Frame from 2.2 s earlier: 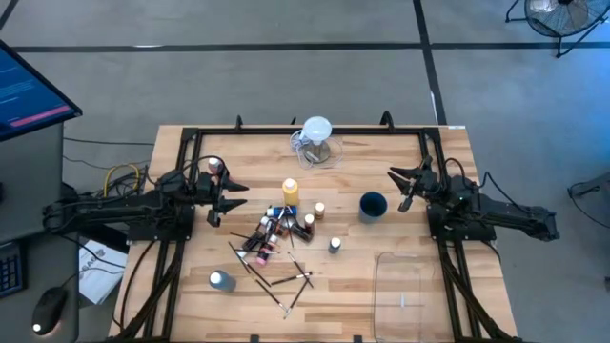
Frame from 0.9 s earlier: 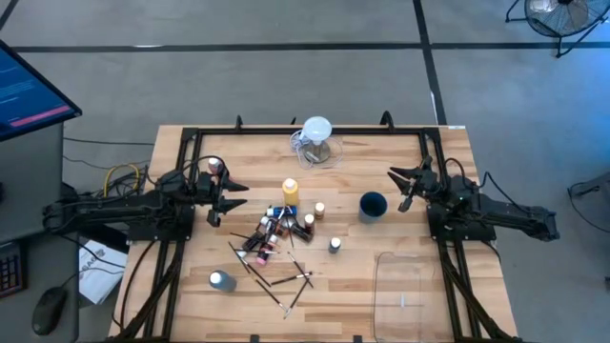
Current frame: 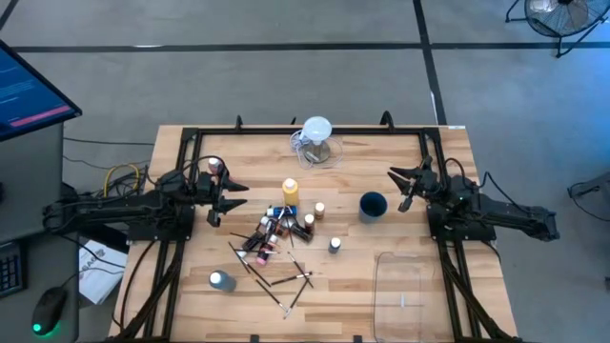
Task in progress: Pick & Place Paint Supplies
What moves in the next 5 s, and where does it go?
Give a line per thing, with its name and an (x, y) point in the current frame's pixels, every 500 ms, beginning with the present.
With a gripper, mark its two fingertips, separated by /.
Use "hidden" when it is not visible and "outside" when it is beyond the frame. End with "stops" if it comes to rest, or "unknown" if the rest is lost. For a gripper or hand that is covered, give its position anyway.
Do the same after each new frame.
robot's left gripper: (249, 189)/(248, 199) (249, 189)/(248, 199) (249, 189)/(248, 199) (248, 187)/(247, 197) (248, 187)/(246, 197) (247, 186)/(245, 196) (236, 177)/(233, 188) (250, 171)/(247, 183) (248, 179)/(242, 192) (242, 199)/(232, 210) (231, 223)/(219, 233)
robot's right gripper: (388, 171)/(390, 168) (388, 171)/(390, 168) (388, 171)/(390, 168) (388, 171)/(390, 168) (388, 171)/(390, 168) (388, 171)/(390, 168) (388, 171)/(390, 168) (388, 171)/(390, 168) (388, 171)/(390, 168) (389, 170)/(391, 166) (413, 154)/(412, 152)

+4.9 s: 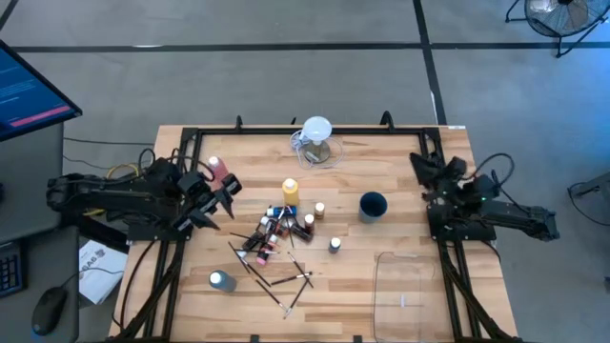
robot's left gripper: (233, 219)/(222, 229) (226, 224)/(214, 234) (233, 226)/(221, 236) (263, 212)/(256, 220) (252, 212)/(251, 220) (236, 226)/(236, 235) stops
robot's right gripper: (411, 155)/(411, 153) (405, 166)/(403, 162) (339, 188)/(338, 184) (329, 208)/(328, 203) (331, 213)/(330, 208) (330, 206)/(330, 201) stops

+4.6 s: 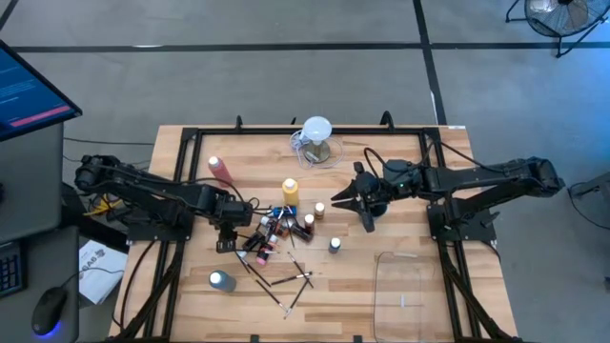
black paintbrush with orange bristles: (254, 239) (254, 239) (254, 239) (254, 239) (254, 231) (256, 231) (262, 234) (269, 239) stops
thin black paintbrush: (275, 226) (275, 226) (275, 226) (275, 226) (268, 223) (267, 219) (259, 222) stops
robot's left gripper: (235, 227)/(235, 236) (233, 229)/(233, 238) (234, 229)/(234, 239) (234, 232)/(234, 236) (230, 236)/(230, 236) (233, 236)/(233, 236) (235, 241)/(235, 241) (241, 245)/(241, 246) (244, 247)/(244, 247) stops
robot's right gripper: (331, 205)/(331, 200) (331, 205)/(331, 200) (331, 201)/(331, 197) (331, 201)/(331, 197) (331, 201)/(331, 197) (330, 201)/(330, 196) (316, 210)/(316, 206) (298, 231)/(297, 227) (294, 250)/(293, 246) (292, 246)/(289, 232) (292, 241)/(290, 229)

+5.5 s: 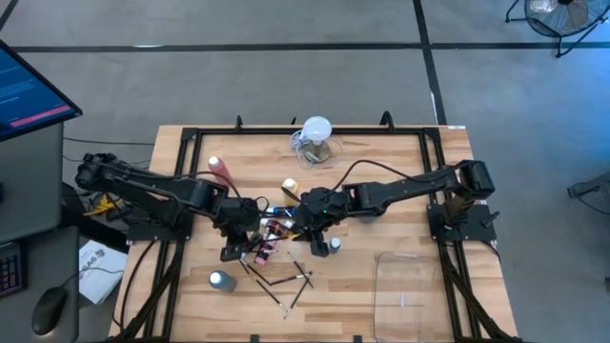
black paintbrush with orange bristles: (272, 240) (272, 239) (270, 236) (278, 223) (299, 200) (302, 185) (289, 189) (286, 193) stops
robot's left gripper: (248, 247)/(248, 247) (248, 246)/(248, 246) (259, 233)/(258, 238) (248, 199)/(245, 209) (258, 193)/(257, 203) (285, 187)/(286, 196) (279, 193)/(278, 202) (267, 190)/(267, 199) (267, 188)/(266, 199) (285, 182)/(283, 202) (287, 186)/(286, 199)
robot's right gripper: (293, 239)/(291, 231) (293, 236)/(293, 234) (294, 234)/(294, 234) (290, 224)/(290, 224) (323, 202)/(323, 202) (315, 198)/(315, 198) (309, 200)/(309, 200) (304, 203)/(304, 202) stops

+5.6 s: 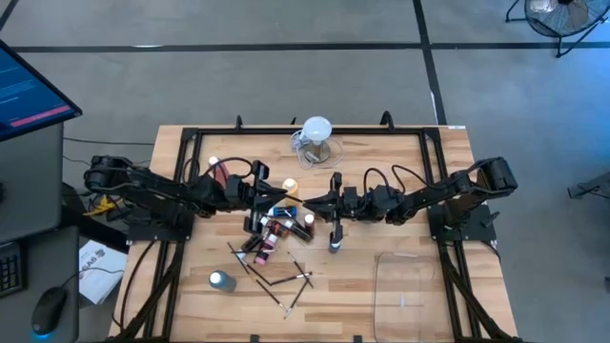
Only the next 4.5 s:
black paintbrush with orange bristles: (283, 194) (283, 196) (282, 195) (280, 196) (278, 207) (275, 220) (280, 224) (285, 226) stops
robot's left gripper: (288, 194)/(288, 194) (288, 194)/(288, 195) (283, 195)/(283, 196) (266, 193)/(266, 194) (264, 199)/(264, 200) (262, 214)/(262, 215) (265, 217)/(265, 217) (271, 218)/(271, 219) (270, 219)/(270, 220) (274, 221)/(274, 223)
robot's right gripper: (303, 202)/(303, 201) (303, 202)/(303, 201) (304, 210)/(304, 206) (316, 221)/(316, 216) (282, 224)/(282, 219) (282, 233)/(282, 227) (283, 233)/(286, 217) (286, 242)/(289, 225) (286, 232)/(286, 229) (288, 228)/(288, 228)

